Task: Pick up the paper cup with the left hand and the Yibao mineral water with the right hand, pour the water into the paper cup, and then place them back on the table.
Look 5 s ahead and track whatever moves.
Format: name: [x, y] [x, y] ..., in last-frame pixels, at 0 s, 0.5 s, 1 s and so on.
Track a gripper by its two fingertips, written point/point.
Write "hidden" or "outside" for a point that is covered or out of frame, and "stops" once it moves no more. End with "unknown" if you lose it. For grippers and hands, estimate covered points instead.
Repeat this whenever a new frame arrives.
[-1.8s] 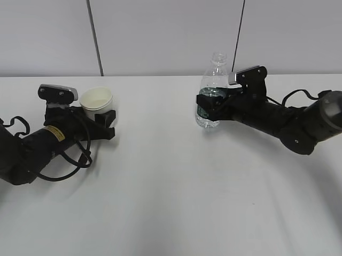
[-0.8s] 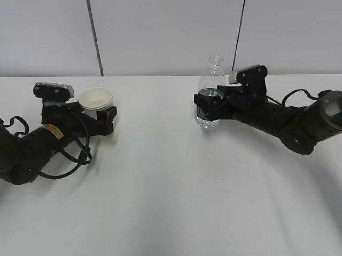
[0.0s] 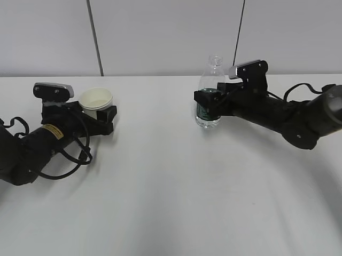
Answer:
robot's left gripper: [92, 106]/[113, 110] [92, 106]/[113, 110] [92, 102]/[113, 107] [91, 95]/[112, 99] [91, 95]/[112, 99] [91, 95]/[113, 99] [91, 91]/[113, 96] [87, 79]/[109, 84] [79, 65]/[103, 69] [74, 42]/[98, 45] [71, 28]/[94, 30]
robot's right gripper: [200, 97]/[219, 90] [201, 86]/[220, 79] [201, 83]/[221, 76] [203, 77]/[223, 71] [203, 68]/[224, 62] [203, 66]/[224, 60] [206, 56]/[228, 50] [208, 48]/[230, 42] [213, 32]/[236, 27] [227, 21]/[251, 16] outside

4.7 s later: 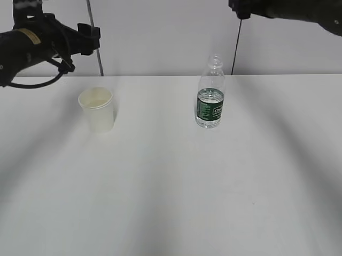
robot's left gripper: [72, 31]/[96, 33] [69, 24]/[93, 25] [58, 27]/[83, 28] [40, 52]/[68, 53] [22, 68]/[51, 67] [10, 54]/[40, 52] outside outside outside outside outside
robot's right gripper: [234, 4]/outside outside [286, 16]/[318, 14] [296, 49]/[331, 45] [281, 43]/[314, 43] [295, 44]/[331, 43] outside outside outside outside outside

